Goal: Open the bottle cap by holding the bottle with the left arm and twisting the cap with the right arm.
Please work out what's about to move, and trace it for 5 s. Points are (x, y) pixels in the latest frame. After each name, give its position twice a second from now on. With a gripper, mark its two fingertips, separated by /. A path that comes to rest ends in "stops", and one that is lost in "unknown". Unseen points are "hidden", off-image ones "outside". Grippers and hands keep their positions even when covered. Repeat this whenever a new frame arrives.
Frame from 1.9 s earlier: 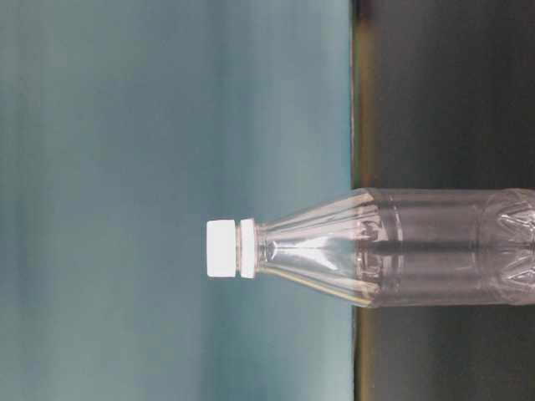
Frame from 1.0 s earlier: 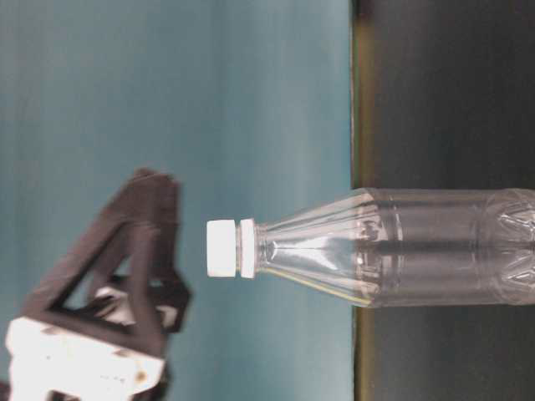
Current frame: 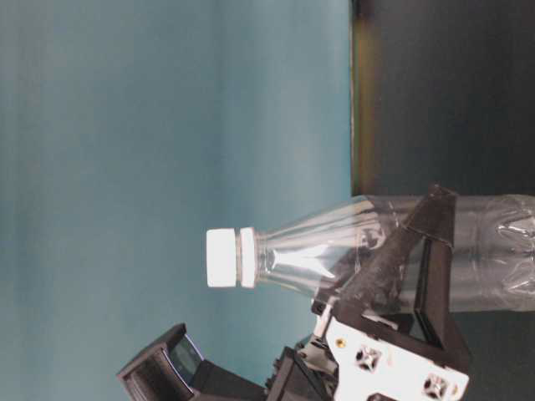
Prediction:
white bottle cap: (222, 257) (221, 267) (221, 265) (221, 265) (221, 264) (221, 263) (220, 259) (219, 254) (219, 251) (219, 242) (219, 239)
left gripper: outside outside (167, 8)/(112, 14) (147, 136)/(89, 181) (177, 216)/(131, 284) (232, 236)/(207, 303) (224, 241)/(218, 280) (220, 262)/(219, 251) (220, 269)/(220, 240) (221, 262)/(231, 216) (142, 223)/(133, 208)
right gripper: (444, 189)/(396, 228) (521, 226)/(447, 251) (522, 226)/(446, 253) (522, 226)/(446, 253) (522, 225)/(446, 253) (522, 224)/(446, 252) (523, 223)/(446, 251) (528, 224)/(449, 249) (531, 223)/(451, 247) (532, 217)/(453, 243) (531, 214)/(453, 242)

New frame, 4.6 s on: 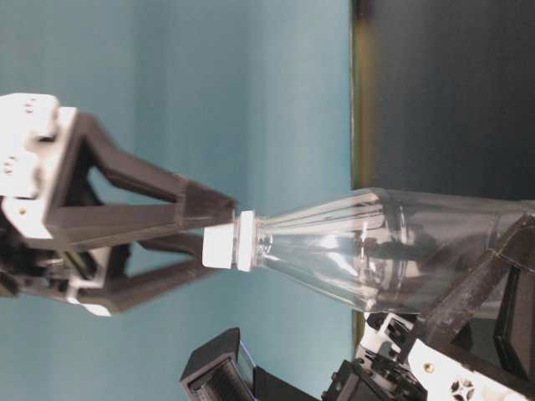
left gripper: (222, 260)/(235, 210) (119, 212)/(104, 207) (59, 178)/(23, 214) (155, 191)/(129, 259) (225, 200)/(208, 276) (246, 208)/(235, 264) (240, 226)/(239, 236) (230, 243)/(241, 217) (222, 252)/(242, 208) stops

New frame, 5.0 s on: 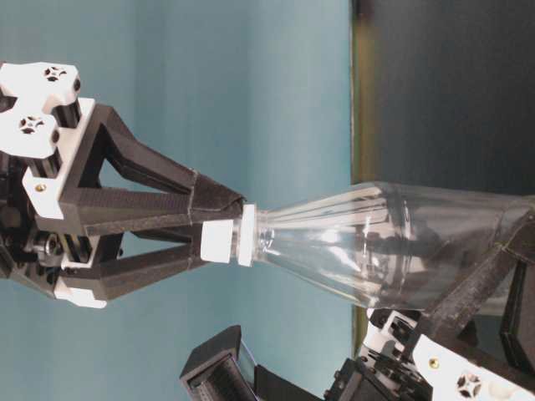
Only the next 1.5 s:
left gripper: (222, 250)/(245, 206) (217, 230)/(234, 170) (109, 150)/(97, 97) (61, 145)/(41, 104)

